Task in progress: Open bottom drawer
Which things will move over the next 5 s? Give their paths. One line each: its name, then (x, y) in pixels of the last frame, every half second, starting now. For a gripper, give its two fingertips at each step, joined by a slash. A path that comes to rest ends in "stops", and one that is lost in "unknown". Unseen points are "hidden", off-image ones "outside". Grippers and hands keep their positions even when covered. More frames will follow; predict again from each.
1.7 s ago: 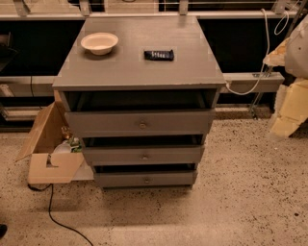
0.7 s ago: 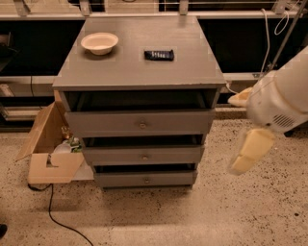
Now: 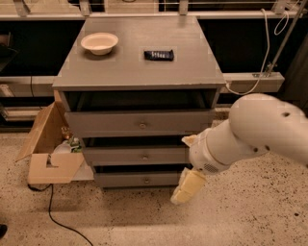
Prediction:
robot gripper with yellow fingers: (182, 139)/(173, 202) (182, 135)/(172, 197) (179, 135)/(170, 194) (173, 140)/(169, 193) (168, 151)/(167, 198) (164, 161)/(165, 205) (163, 165)/(163, 207) (164, 171)/(165, 210) (167, 176)/(169, 212) (169, 178)/(170, 211) (168, 172)/(169, 206)

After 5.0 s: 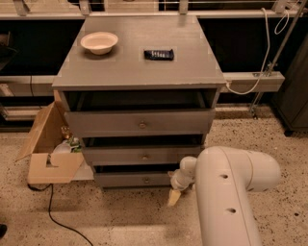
grey wooden drawer: (145, 176) (145, 176) (145, 176) (145, 176) (145, 179) (145, 182) stops
robot gripper with yellow fingers: (168, 172)/(169, 206) (167, 170)/(168, 202) (166, 167)/(167, 199) (165, 168)/(165, 197) (164, 173)/(164, 194) (163, 182)/(163, 192) (162, 185)/(163, 192) (162, 185)/(163, 192) (162, 185)/(162, 192) (162, 184)/(163, 200) (161, 183)/(163, 209)

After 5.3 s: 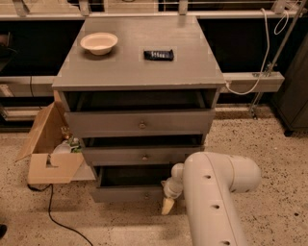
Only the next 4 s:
grey wooden drawer: (145, 184) (145, 187) (145, 191) (145, 194) (145, 194) (145, 196) stops
robot gripper with yellow fingers: (161, 182)/(163, 214) (161, 190)/(163, 214) (160, 198)/(162, 214) (160, 203)/(162, 214) (161, 204)/(162, 215) (161, 207)/(162, 219) (161, 207)/(162, 219) (169, 204)/(172, 226) (183, 188)/(189, 229)

